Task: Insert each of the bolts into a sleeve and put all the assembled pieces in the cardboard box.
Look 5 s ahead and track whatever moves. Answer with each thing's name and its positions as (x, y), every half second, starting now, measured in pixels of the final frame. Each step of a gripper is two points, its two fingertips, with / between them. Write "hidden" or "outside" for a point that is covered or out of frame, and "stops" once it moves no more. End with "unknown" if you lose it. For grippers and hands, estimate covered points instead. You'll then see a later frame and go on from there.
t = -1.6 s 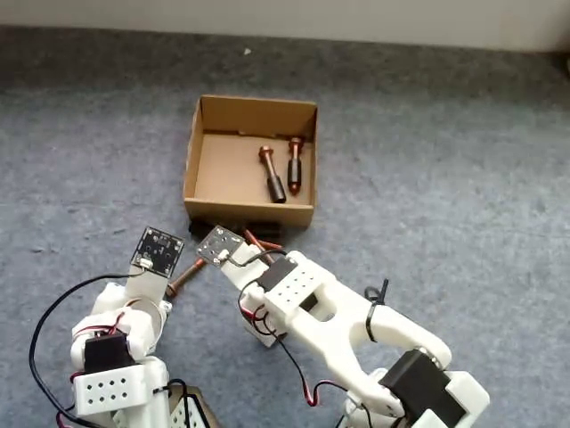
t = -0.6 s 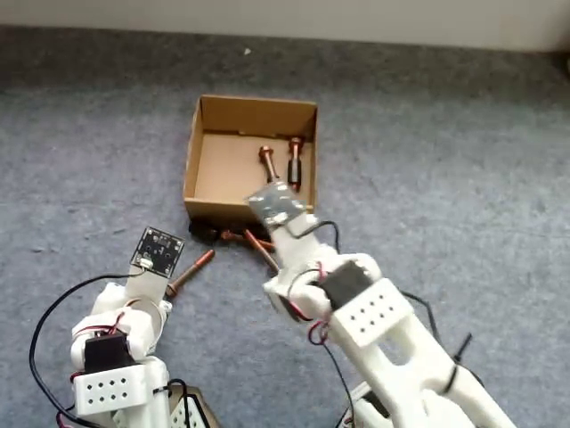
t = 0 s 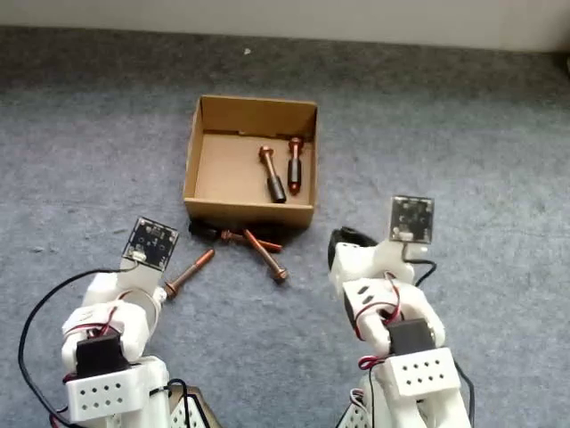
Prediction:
copper bolt: (265, 256) (265, 256) (265, 256) (264, 258) (257, 267) (256, 268) (255, 269) (256, 268) (256, 260) (256, 258) (244, 271)
black sleeve: (344, 236) (378, 224) (405, 214) stops
left gripper: (138, 291)/(146, 293) (167, 264)/(180, 273) (197, 243)/(216, 257) (228, 246)/(250, 262) (236, 251)/(251, 269) (244, 252)/(252, 274) (252, 253)/(253, 279) (258, 253)/(256, 280) (256, 248)/(256, 266) (258, 241)/(257, 259) (249, 239)/(248, 260)
right gripper: (336, 231)/(349, 229) (371, 216)/(385, 216) (400, 204)/(413, 206) (400, 205)/(413, 207) stops

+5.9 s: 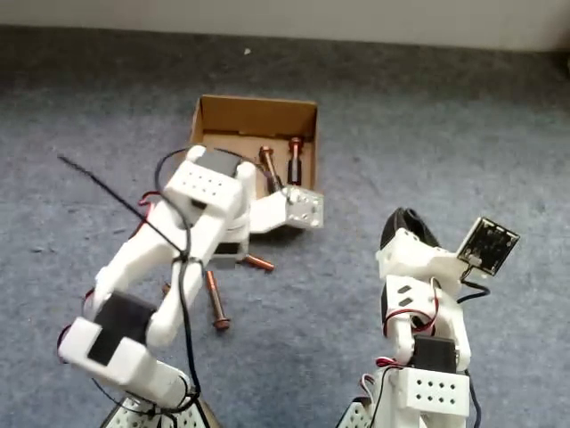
copper bolt: (216, 300) (221, 301) (226, 302) (231, 302) hidden hidden (205, 211) (211, 211) (226, 217) (237, 223) (244, 227)
black sleeve: (403, 218) (403, 218) (403, 218) (403, 218) (395, 218) (373, 223) (305, 243) (262, 249) (253, 253) stops
left gripper: (228, 239)/(226, 266) (230, 259)/(227, 280) (232, 278)/(227, 294) (234, 298)/(228, 309) (227, 273)/(229, 282) (216, 243)/(228, 250) (197, 202)/(217, 205) (202, 200)/(224, 199) (217, 204)/(238, 206) (227, 209)/(248, 211) (232, 214)/(255, 216)
right gripper: (398, 209)/(411, 210) (398, 209)/(411, 210) (398, 209)/(411, 210) (398, 209)/(411, 210) (388, 209)/(402, 209) (364, 215)/(380, 213) (292, 237)/(312, 230) (248, 248)/(264, 232) (239, 255)/(254, 235) stops

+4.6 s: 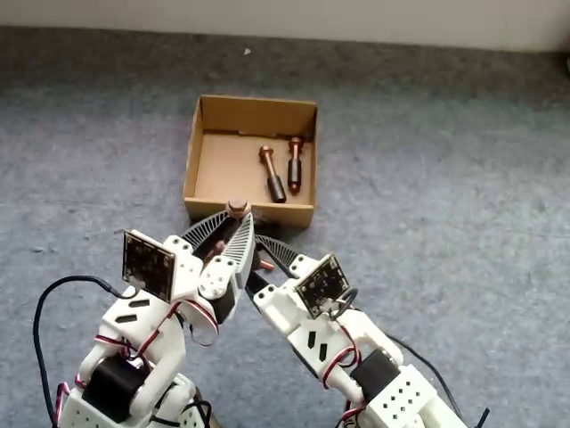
copper bolt: (239, 225) (246, 227) (267, 232) (276, 233) (286, 228) (302, 215) (289, 190) (279, 168) (270, 164) (256, 161) (256, 161)
black sleeve: (251, 253) (252, 253) (269, 239) (277, 236) (287, 229) (303, 215) hidden hidden (255, 177) (237, 169) (237, 169)
copper bolt with black sleeve: (272, 175) (272, 175) (272, 175) (272, 175) (272, 175) (272, 175) (272, 175) (275, 174) (283, 171) stops
left gripper: (229, 210)/(250, 212) (233, 215)/(256, 218) (247, 223)/(266, 231) (236, 223)/(260, 234) (199, 238)/(223, 247) (153, 264)/(171, 267) stops
right gripper: (238, 256)/(253, 235) (240, 256)/(256, 235) (257, 243)/(276, 226) (263, 232)/(286, 221) (273, 219)/(297, 211) (291, 206)/(314, 198) (277, 183)/(301, 176) (268, 160)/(293, 154) (277, 159)/(302, 151) (275, 200)/(297, 186) (259, 241)/(285, 222)

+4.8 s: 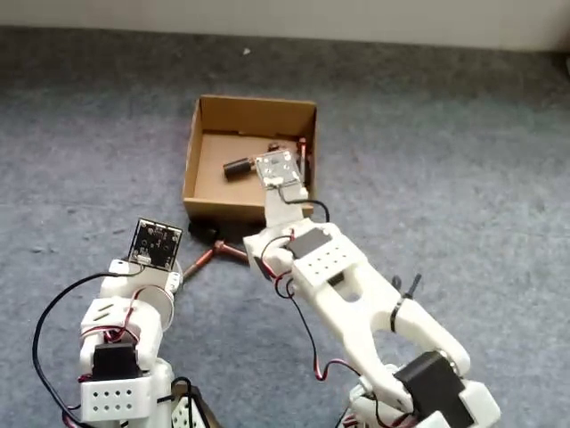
copper bolt: (243, 256) (243, 256) (243, 256) (244, 257) (250, 262) stops
left gripper: (150, 266)/(167, 269) (150, 266)/(167, 269) (150, 266)/(167, 269) (150, 266)/(167, 269) (150, 266)/(167, 269) (149, 265)/(167, 268) (144, 260)/(166, 264) (155, 258)/(183, 264) (185, 256)/(215, 261) (220, 256)/(248, 255) (234, 261)/(265, 250)
right gripper: (264, 235)/(289, 220) (252, 250)/(279, 225) (246, 251)/(272, 223) (246, 248)/(268, 223) (256, 243)/(270, 226) (270, 244)/(283, 230) (323, 249)/(339, 242) (362, 247)/(379, 248) (375, 244)/(392, 248) stops

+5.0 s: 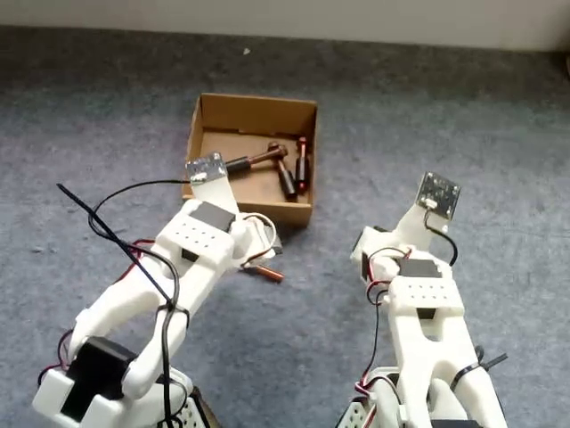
copper bolt: (252, 266) (254, 264) (245, 260) (235, 256) (226, 251) (221, 241) (217, 225) (204, 216) (222, 236) (238, 247) (256, 263)
black sleeve: hidden hidden hidden hidden (358, 250) (312, 249) (271, 259) (259, 272) (255, 276) (255, 277) (259, 276)
left gripper: (234, 261)/(265, 250) (243, 265)/(253, 255) (234, 257)/(245, 247) (225, 249)/(237, 240) (216, 241)/(230, 232) (208, 226)/(224, 221) (198, 213)/(217, 206) (183, 206)/(199, 196) (198, 223)/(217, 213) (218, 234)/(236, 226) (245, 251)/(265, 250)
right gripper: (377, 243)/(394, 247) (376, 246)/(393, 250) (366, 249)/(384, 251) (357, 251)/(376, 253) (347, 254)/(367, 255) (300, 254)/(322, 250) (260, 267)/(280, 253) (249, 280)/(267, 265) (245, 284)/(264, 268) (245, 284)/(265, 268) (249, 283)/(269, 267)

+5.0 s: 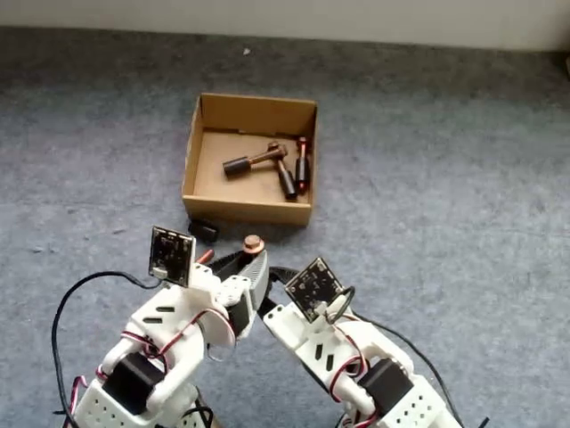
copper bolt: (256, 263) (272, 258) (288, 253) (300, 245) (299, 225) (298, 205) (287, 196) (273, 189) (259, 182) stops
black sleeve: (259, 276) (273, 266) (288, 257) (299, 246) (298, 227) (298, 208) (286, 199) (271, 192) (257, 186) stops
left gripper: (245, 251)/(265, 250) (220, 244)/(249, 239) (196, 237)/(233, 229) (173, 236)/(215, 226) (154, 258)/(189, 248) (136, 279)/(164, 270) (130, 284)/(155, 275) (129, 286)/(151, 275) (127, 287)/(146, 275) stops
right gripper: (249, 283)/(269, 267) (262, 272)/(283, 257) (275, 262)/(296, 247) (285, 249)/(307, 236) (283, 228)/(308, 218) (281, 207)/(308, 199) (272, 199)/(302, 189) (262, 193)/(293, 182) (252, 187)/(285, 174) (215, 231)/(243, 212) (195, 244)/(220, 222)

